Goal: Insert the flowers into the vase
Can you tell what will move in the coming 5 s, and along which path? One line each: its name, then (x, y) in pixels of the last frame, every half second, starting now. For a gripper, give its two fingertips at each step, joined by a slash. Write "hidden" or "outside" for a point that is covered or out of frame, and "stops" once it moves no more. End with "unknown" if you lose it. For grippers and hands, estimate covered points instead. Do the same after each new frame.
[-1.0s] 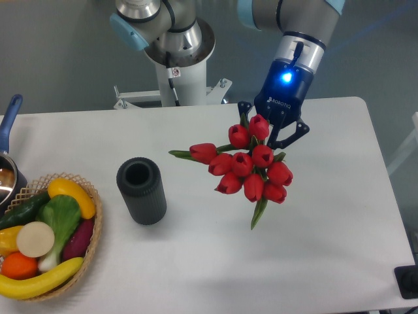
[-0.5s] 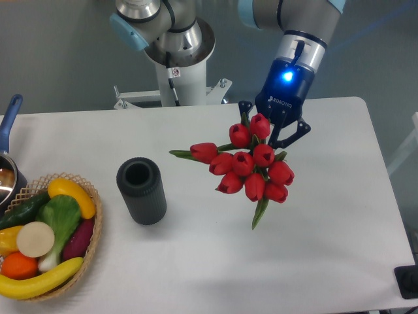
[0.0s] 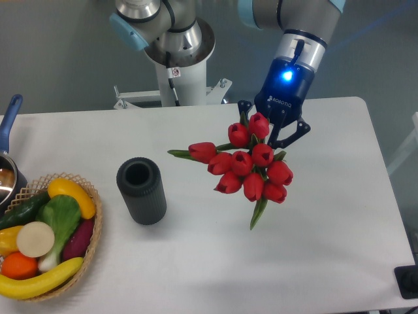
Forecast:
red tulip bouquet: (246, 164) (221, 146) (175, 130) (138, 128) (112, 122) (99, 126) (102, 143) (106, 158) (109, 168) (110, 169) (117, 172)
gripper: (262, 165)/(250, 160) (239, 160)/(228, 153) (188, 156)/(178, 147) (158, 155)/(149, 145) (126, 147)/(118, 137) (118, 148)/(111, 138) (119, 162)/(111, 152) (121, 172)/(115, 162) (127, 180)/(121, 171) (126, 179)/(120, 169) (133, 184)/(117, 162)

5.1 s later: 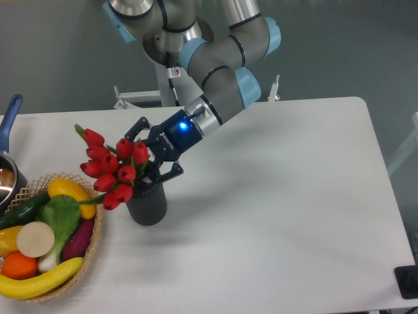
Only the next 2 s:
gripper: (134, 184)/(117, 161) (156, 189)/(131, 157) (209, 168)/(177, 146) (267, 141)/(229, 129) (294, 110)/(262, 95)

